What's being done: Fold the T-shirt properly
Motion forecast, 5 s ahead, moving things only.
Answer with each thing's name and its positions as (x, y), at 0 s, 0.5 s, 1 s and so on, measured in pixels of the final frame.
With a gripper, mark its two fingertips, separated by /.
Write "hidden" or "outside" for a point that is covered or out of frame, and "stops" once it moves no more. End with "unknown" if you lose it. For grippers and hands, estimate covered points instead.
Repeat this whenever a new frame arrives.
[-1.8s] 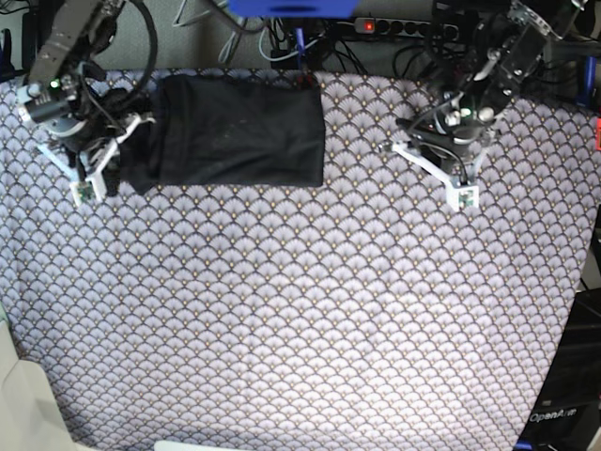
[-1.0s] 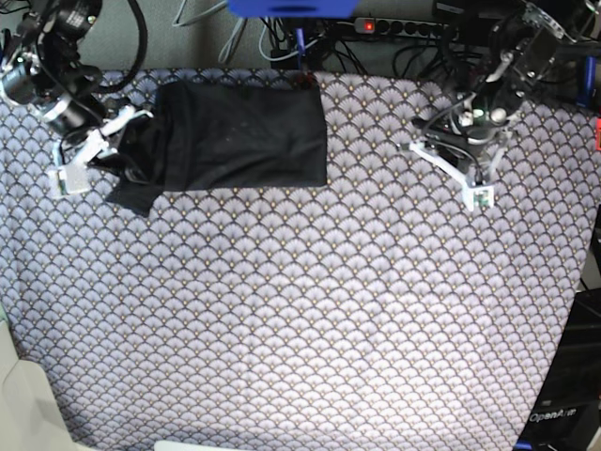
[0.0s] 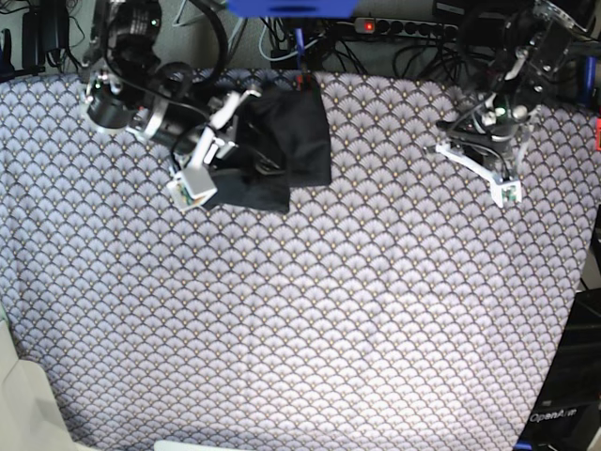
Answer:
black T-shirt: (263, 146) (265, 142) (264, 141) (263, 140) (262, 139) (260, 138) (258, 137) (255, 138) (254, 140) (249, 144) (228, 160)
robot's left gripper: (467, 168)/(467, 168) (465, 164)/(465, 164) (463, 164)/(463, 164) (455, 157)/(455, 157) (381, 136)/(380, 136) (357, 152)/(357, 152) (319, 206)/(319, 206) (288, 258)/(288, 258) (345, 132)/(344, 132) (321, 167)/(321, 167) (278, 259)/(278, 259)
robot's right gripper: (283, 167)/(280, 170) (306, 157)/(303, 160) (328, 133)/(304, 158) (301, 142)/(274, 170) (138, 169)/(126, 176) (171, 140)/(170, 140) (205, 97)/(204, 98) (221, 84)/(220, 84) (216, 101)/(215, 102) (217, 98)/(216, 99) (218, 89)/(217, 90)

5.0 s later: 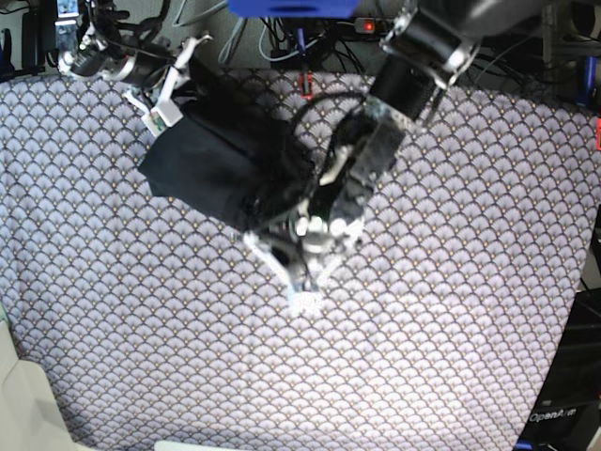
black T-shirt: (228, 160) (227, 164) (231, 165) (235, 165) (239, 165) stops
robot's left gripper: (278, 259)/(278, 259) (369, 238)/(369, 238) (315, 140)/(315, 140) (288, 188)/(288, 188) (270, 237)/(270, 237) (379, 198)/(379, 198) (424, 141)/(423, 141) (417, 130)/(416, 130) (415, 131)/(415, 131) (417, 137)/(417, 137) (484, 150)/(483, 150)
robot's right gripper: (218, 89)/(217, 90) (172, 105)/(170, 106) (130, 178)/(129, 179) (162, 157)/(161, 158) (191, 130)/(190, 131) (145, 154)/(144, 155) (228, 148)/(227, 148) (273, 141)/(272, 143) (276, 130)/(275, 131) (275, 122)/(274, 123) (251, 123)/(250, 124)

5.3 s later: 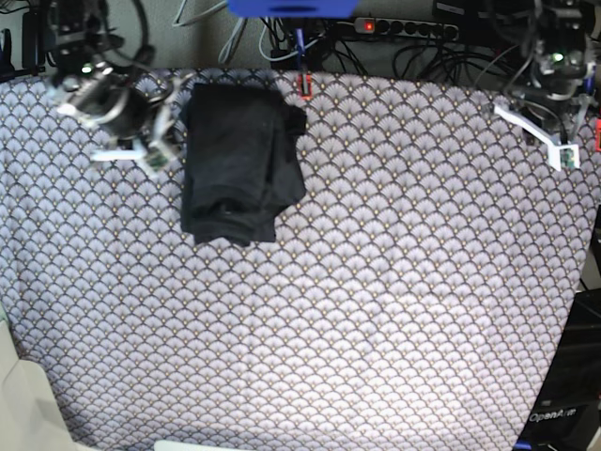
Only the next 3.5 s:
robot's left gripper: (526, 144)/(526, 144) (502, 99)/(502, 99) (466, 41)/(466, 41) outside outside outside outside outside
robot's right gripper: (181, 149)/(180, 150) (61, 141)/(60, 141) (8, 71)/(7, 71) (23, 11)/(22, 11) outside outside outside outside

